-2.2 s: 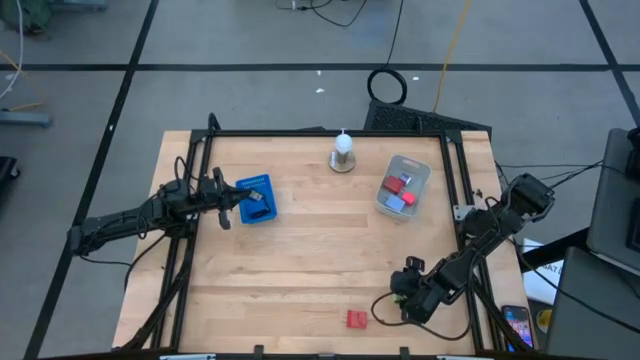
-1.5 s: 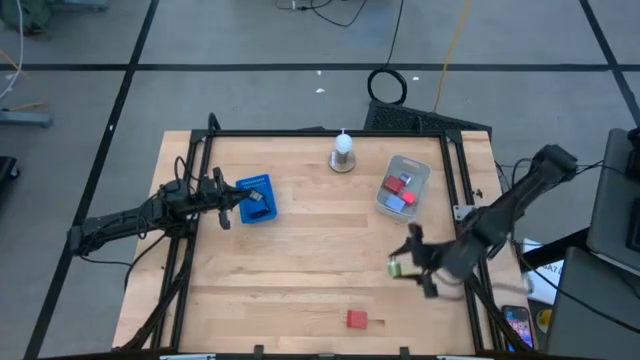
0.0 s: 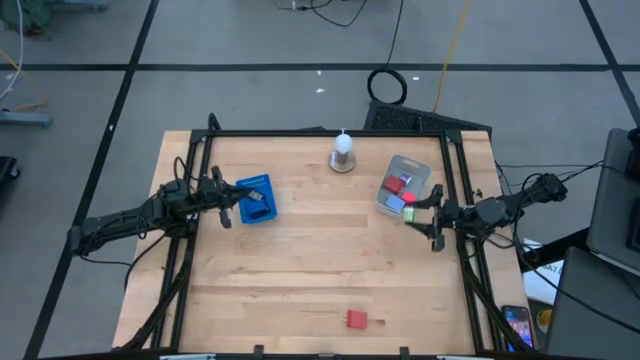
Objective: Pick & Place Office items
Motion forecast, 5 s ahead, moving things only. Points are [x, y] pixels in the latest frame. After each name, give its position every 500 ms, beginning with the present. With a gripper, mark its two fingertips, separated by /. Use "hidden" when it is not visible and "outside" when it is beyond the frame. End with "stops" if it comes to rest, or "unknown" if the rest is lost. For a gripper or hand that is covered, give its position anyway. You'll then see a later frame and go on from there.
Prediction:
green block: [408, 214] hidden hidden hidden hidden hidden hidden hidden [415, 191] stops
robot's right gripper: [407, 221]/[407, 206] [402, 189]/[410, 176] [400, 187]/[408, 176] [399, 191]/[407, 180] [396, 191]/[406, 176] [387, 188]/[395, 173] [398, 186]/[398, 178] [400, 204]/[400, 204] [396, 199]/[396, 199] [389, 219]/[389, 219] [367, 258]/[367, 258]

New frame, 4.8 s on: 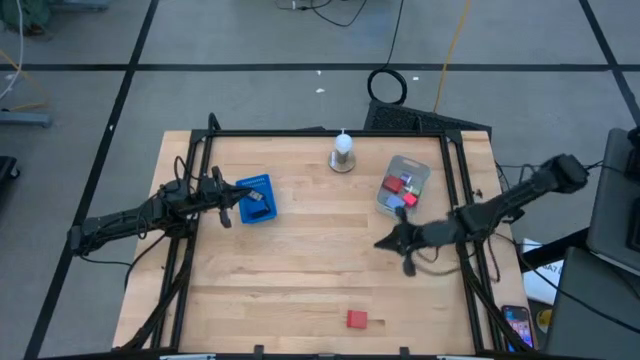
red block: [357, 319] [357, 319] [357, 319] [357, 319] [353, 315] [351, 308] [351, 303] stops
robot's right gripper: [376, 242]/[376, 242] [358, 288]/[357, 286] [364, 326]/[360, 302] [360, 318]/[357, 294] [357, 310]/[355, 287] [360, 278]/[361, 255] [356, 304]/[352, 282] [352, 308]/[349, 286] [354, 311]/[351, 290] [353, 308]/[345, 290] [353, 310]/[344, 296]

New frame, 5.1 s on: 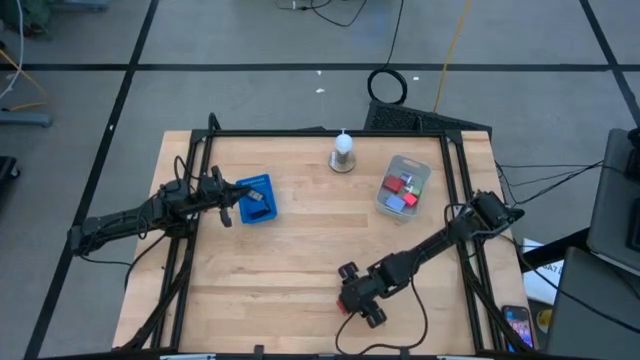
red block: [346, 304] [361, 270] [399, 215] [411, 201] [408, 198] [406, 186] stops
robot's right gripper: [352, 309]/[345, 296] [353, 288]/[348, 272] [411, 210]/[411, 195] [414, 210]/[414, 197] [409, 209]/[411, 196] [409, 190]/[415, 178] [403, 187]/[410, 177] [401, 191]/[407, 181] [398, 189]/[405, 177] [398, 183]/[405, 170] [406, 179]/[407, 172]

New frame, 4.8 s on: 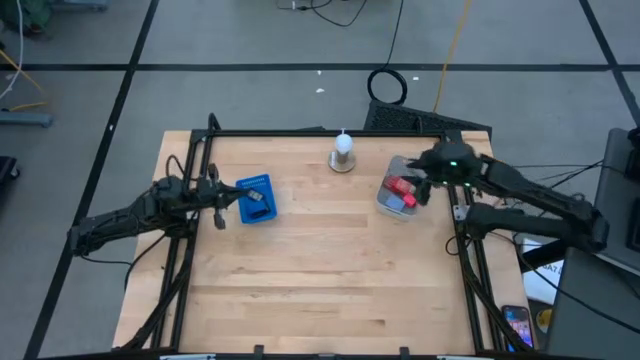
robot's left gripper: [248, 191]/[248, 192] [245, 189]/[245, 189] [246, 192]/[246, 192] [249, 200]/[249, 200] stops
robot's right gripper: [402, 175]/[408, 165] [417, 180]/[417, 180] [407, 185]/[407, 185] [401, 200]/[401, 200] stops

